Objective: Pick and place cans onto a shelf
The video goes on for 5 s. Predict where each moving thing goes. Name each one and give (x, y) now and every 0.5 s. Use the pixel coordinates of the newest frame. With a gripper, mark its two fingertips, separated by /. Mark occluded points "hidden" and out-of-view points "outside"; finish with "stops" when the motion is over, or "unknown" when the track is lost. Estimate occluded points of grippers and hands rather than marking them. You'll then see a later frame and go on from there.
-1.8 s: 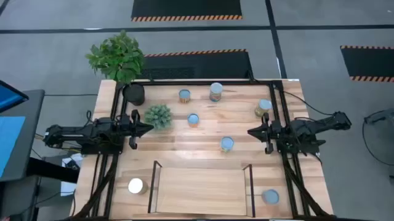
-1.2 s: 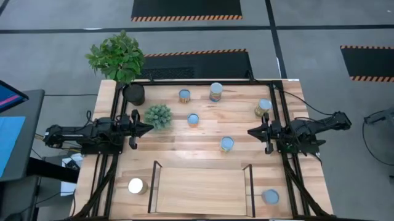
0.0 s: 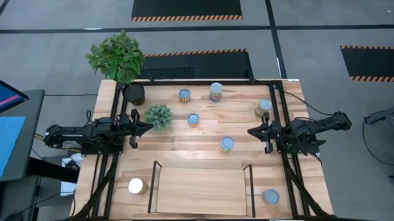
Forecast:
robot's left gripper: (154, 126)/(154, 126) (154, 124)/(154, 124) (130, 110)/(130, 110) (140, 117)/(140, 117) (153, 127)/(153, 127) (155, 130)/(155, 130) (155, 130)/(155, 130) (153, 131)/(153, 131) (142, 116)/(142, 116) (144, 136)/(144, 136) (134, 150)/(134, 150)

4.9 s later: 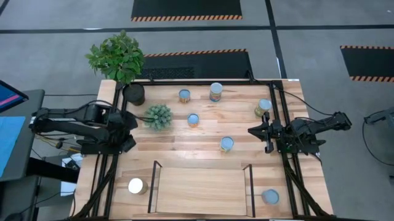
robot's left gripper: (134, 146)/(134, 146) (134, 160)/(134, 160) (134, 164)/(134, 164) (134, 163)/(134, 163) (140, 155)/(140, 156) (135, 154)/(136, 161) (134, 165)/(133, 171) (136, 172)/(136, 179) (138, 175)/(138, 182) (136, 178)/(136, 182) (132, 176)/(132, 176)

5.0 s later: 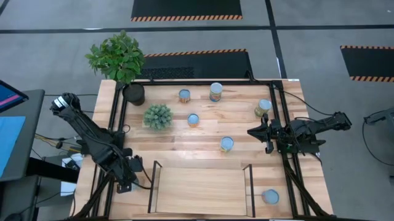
tall can with orange label: (132, 182) (139, 166) (149, 151) (165, 157) (171, 176) stops
robot's left gripper: (132, 176)/(132, 176) (125, 160)/(125, 160) (140, 140)/(140, 140) (164, 151)/(164, 151) (170, 169)/(170, 169) (167, 170)/(167, 170) (168, 171)/(168, 171) (168, 171)/(168, 171) (168, 167)/(169, 171) (174, 134)/(174, 138) (148, 117)/(149, 120)
robot's right gripper: (247, 133)/(247, 130) (247, 133)/(247, 130) (247, 133)/(247, 131) (247, 134)/(246, 132) (247, 134)/(247, 132) (247, 138)/(247, 136) (247, 138)/(247, 136) (247, 138)/(247, 136) (247, 138)/(247, 136) (254, 131)/(253, 129) (260, 110)/(261, 108)

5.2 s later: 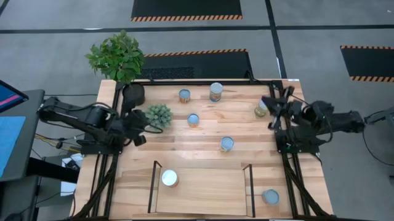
robot's left gripper: (149, 119)/(150, 122) (151, 124)/(152, 127) (152, 127)/(153, 130) (152, 127)/(153, 130) (146, 126)/(147, 129) stops
robot's right gripper: (260, 96)/(261, 94) (242, 64)/(244, 62) (219, 71)/(220, 69) (212, 84)/(213, 82) (210, 85)/(212, 84) (210, 88)/(215, 85) (210, 91)/(214, 88) (212, 92)/(214, 90) (215, 95)/(215, 95) (206, 116)/(206, 115) (201, 160)/(201, 160)

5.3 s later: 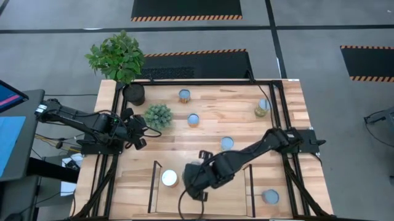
tall can with blue label: (192, 172) (193, 174) (193, 175) (192, 176) (192, 177) (191, 178) (190, 182) (185, 190) (181, 195) stops
robot's right gripper: (195, 176)/(195, 176) (193, 181)/(193, 181) (193, 183)/(194, 181) (192, 185)/(192, 180) (207, 174)/(209, 170) (204, 164)/(205, 160) (196, 170)/(197, 165) (190, 183)/(191, 179) (188, 190)/(188, 185) (191, 200)/(191, 195) (190, 203)/(190, 198)

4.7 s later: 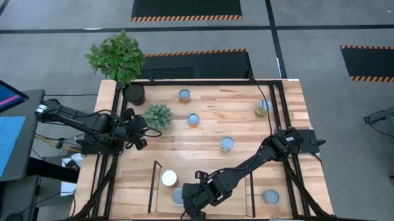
tall can with blue label: (180, 196) (179, 195) (173, 195) (173, 195) (172, 195) (172, 195) (170, 196) stops
robot's right gripper: (191, 202)/(191, 197) (186, 202)/(187, 197) (181, 202)/(181, 197) (181, 202)/(182, 197) (184, 195)/(185, 191) (179, 198)/(180, 194) (177, 201)/(177, 197) (200, 176)/(201, 172) (210, 129)/(211, 126) (248, 97)/(250, 95) (260, 106)/(262, 104)

